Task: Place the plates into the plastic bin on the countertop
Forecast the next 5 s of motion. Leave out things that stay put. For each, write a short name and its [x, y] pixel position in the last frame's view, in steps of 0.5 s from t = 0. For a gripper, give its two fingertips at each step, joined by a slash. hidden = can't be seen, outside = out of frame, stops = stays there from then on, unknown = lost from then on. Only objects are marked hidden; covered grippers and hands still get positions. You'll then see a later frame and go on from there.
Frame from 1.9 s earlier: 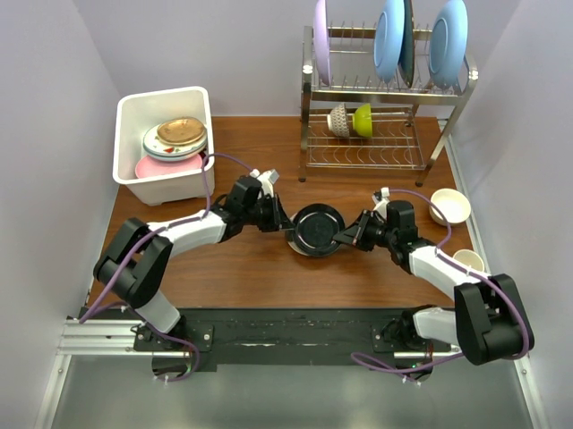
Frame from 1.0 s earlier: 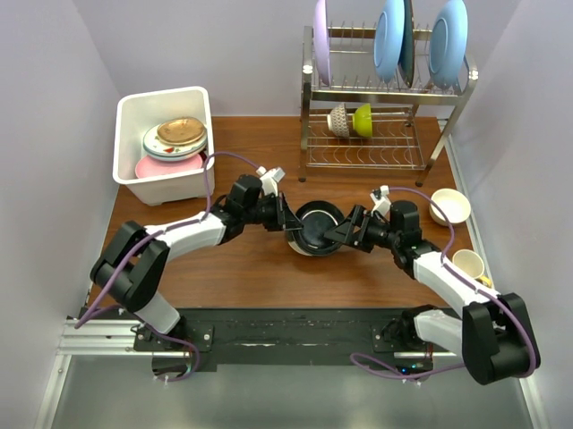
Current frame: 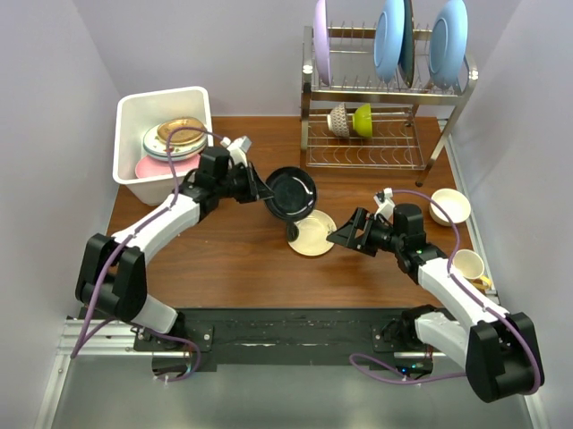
black plate: [290, 193] [274, 169] [248, 138] [225, 122] [201, 115] [180, 114] [169, 115] [167, 113] [170, 117] [177, 126] [179, 128]
robot's left gripper: [273, 194]/[274, 194] [262, 176]/[263, 176] [230, 141]/[231, 141] [209, 126]/[209, 126] [187, 123]/[188, 122] [163, 122]/[163, 121] [156, 126]/[156, 125] [155, 127]/[155, 127] [165, 122]/[166, 119] [165, 138]/[174, 122] [167, 141]/[179, 123]
robot's right gripper: [328, 237]/[345, 243] [328, 238]/[345, 244] [329, 243]/[347, 249] [330, 244]/[347, 250] [330, 246]/[348, 252] [329, 252]/[347, 259] [328, 253]/[347, 260] stops

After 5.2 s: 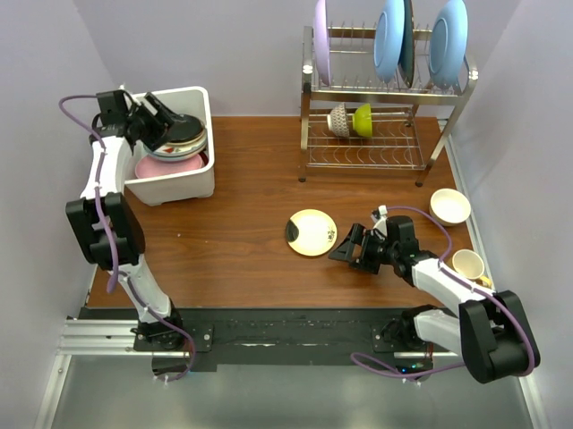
cream plate with dark patch: [311, 232] [311, 232] [311, 232] [311, 232] [311, 233] [311, 233] [314, 232] [313, 235] [294, 218] [276, 191] [255, 162]
robot's left gripper: [172, 137]/[185, 120] [201, 170]/[220, 159] [241, 216]/[262, 212] [255, 229]/[277, 225] [260, 240]/[281, 235] [282, 236]/[294, 233] [296, 232]/[296, 232] [294, 237]/[295, 237] [273, 220]/[273, 220] [257, 189]/[257, 188] [233, 168]/[233, 168]
robot's right gripper: [330, 255]/[349, 264] [329, 248]/[347, 258] [327, 242]/[340, 250] [327, 238]/[333, 243] [330, 241]/[331, 242] [329, 241]/[331, 243] [323, 234]/[334, 243] [323, 235]/[340, 246] [328, 232]/[347, 243] [333, 243]/[355, 253] [335, 251]/[357, 261]

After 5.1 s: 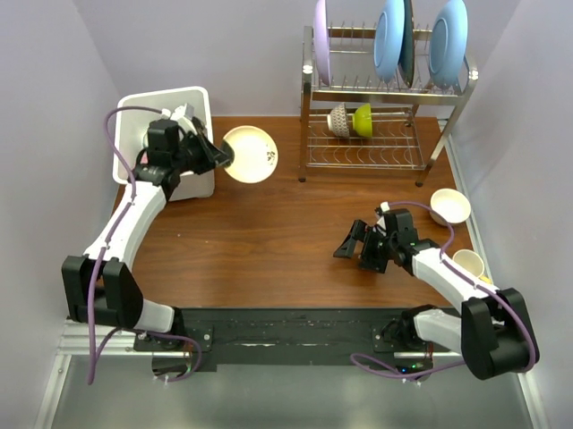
cream plate with dark patch: [249, 154] [223, 128] [197, 120] [182, 115] [178, 115] [173, 115] [172, 124] [182, 125] stops
robot's left gripper: [228, 157]/[228, 157] [203, 133]/[203, 133] [177, 128]/[177, 128] [164, 123]/[165, 123] [163, 124]/[163, 124] [156, 121]/[156, 121] [154, 129]/[155, 126] [163, 133]/[170, 122] [151, 138]/[167, 117] [145, 127]/[166, 108] [186, 157]/[215, 151]
robot's right gripper: [335, 254]/[357, 264] [335, 254]/[357, 264] [334, 252]/[357, 263] [334, 252]/[357, 263] [335, 253]/[357, 263] [336, 254]/[358, 264] [336, 254]/[358, 264] [336, 254]/[358, 264] [336, 256]/[359, 265] [338, 258]/[361, 268] [344, 260]/[369, 269]

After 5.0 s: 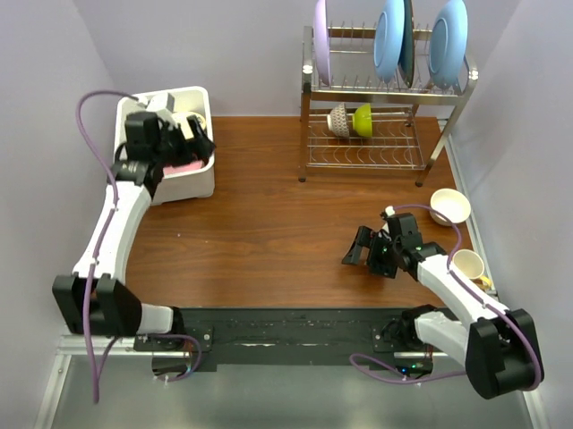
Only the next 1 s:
robot's left gripper: [185, 152]/[214, 145] [194, 214]/[223, 209] [194, 235]/[222, 228]
robot's right gripper: [344, 261]/[369, 270] [350, 256]/[376, 265] [352, 255]/[379, 263]

